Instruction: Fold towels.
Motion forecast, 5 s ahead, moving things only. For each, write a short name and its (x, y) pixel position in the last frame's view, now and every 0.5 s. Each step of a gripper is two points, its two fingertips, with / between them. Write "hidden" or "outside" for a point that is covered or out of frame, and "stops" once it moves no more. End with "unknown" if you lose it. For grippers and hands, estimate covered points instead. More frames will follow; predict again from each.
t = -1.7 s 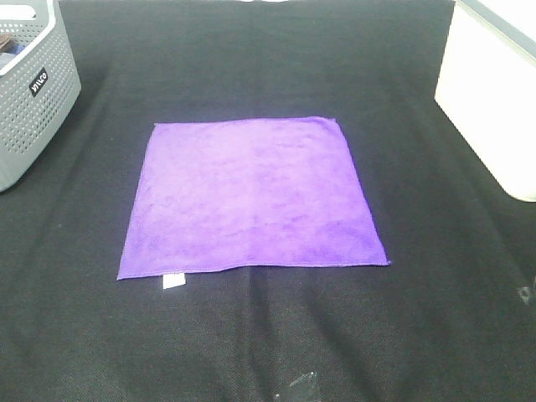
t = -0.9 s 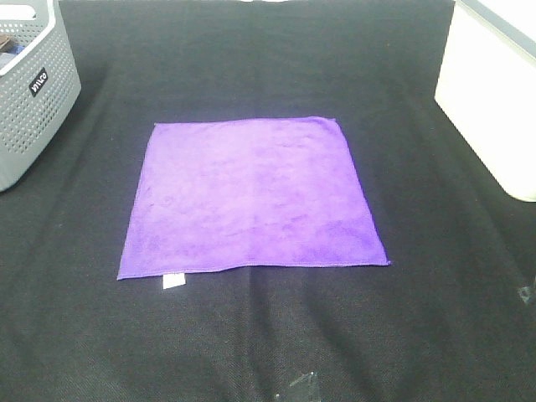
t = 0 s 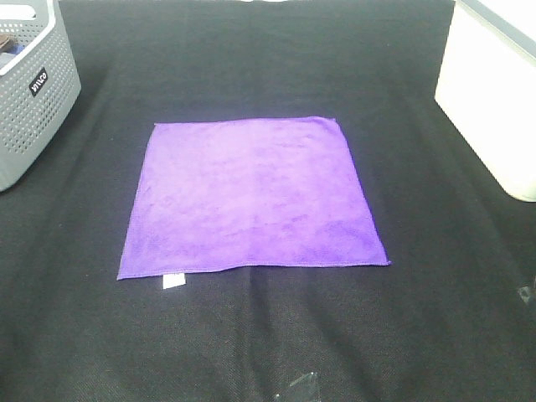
left gripper: outside (15, 193)/(0, 194) (49, 199)/(7, 211) (85, 206)/(17, 230) (132, 224)/(77, 247) (146, 229)/(95, 249) (160, 235)/(114, 250) (178, 254)/(153, 260) (178, 271)/(167, 273) (160, 276)/(152, 277) (142, 248)/(134, 249)
right gripper: outside (446, 189)/(513, 196) (428, 182)/(487, 196) (409, 177)/(460, 198) (385, 212)/(428, 234) (383, 215)/(421, 237) (380, 218)/(414, 240) (356, 235)/(378, 243) (348, 247)/(361, 247) (355, 248)/(363, 248) (362, 232)/(372, 233)

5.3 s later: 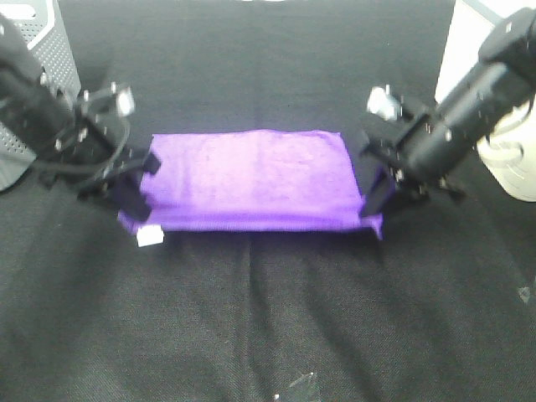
purple towel: (251, 183) (250, 163) (251, 151) (251, 151) (250, 153) stops
left gripper: (146, 217)/(138, 218) (156, 165)/(150, 167) (164, 134)/(158, 136) (177, 131)/(171, 133) (179, 135)/(173, 136) (174, 139)/(161, 142) (165, 147)/(136, 152) (156, 153)/(113, 162) (154, 142)/(113, 154) (165, 149)/(129, 164) (192, 146)/(154, 158)
right gripper: (363, 214)/(372, 214) (350, 131)/(358, 131) (338, 108)/(345, 107) (336, 119)/(343, 119) (334, 128)/(341, 128) (336, 124)/(350, 124) (342, 114)/(371, 115) (349, 103)/(393, 104) (375, 67)/(429, 72) (400, 71)/(459, 78) (402, 71)/(461, 79)

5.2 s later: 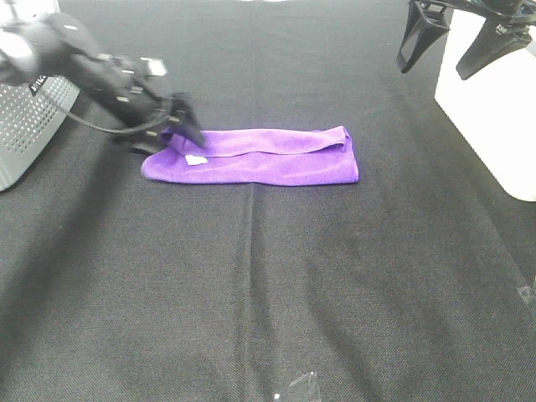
purple towel: (252, 157) (259, 157) (255, 154) (267, 149) (286, 150) (295, 152) (301, 152) (306, 152) stops
left gripper: (204, 145)/(165, 155) (205, 158)/(195, 160) (193, 153)/(186, 153) (218, 126)/(210, 128) (263, 129)/(256, 131) (292, 135)/(285, 136) (300, 120)/(284, 121) (302, 99)/(272, 99) (275, 69)/(230, 68) outside outside
right gripper: (402, 71)/(461, 79) (402, 71)/(461, 79) (402, 71)/(461, 79) (402, 71)/(461, 79) (402, 71)/(461, 79) (408, 57)/(468, 64) (416, 39)/(478, 46) (424, 22)/(488, 30) (435, 3)/(500, 11) outside outside

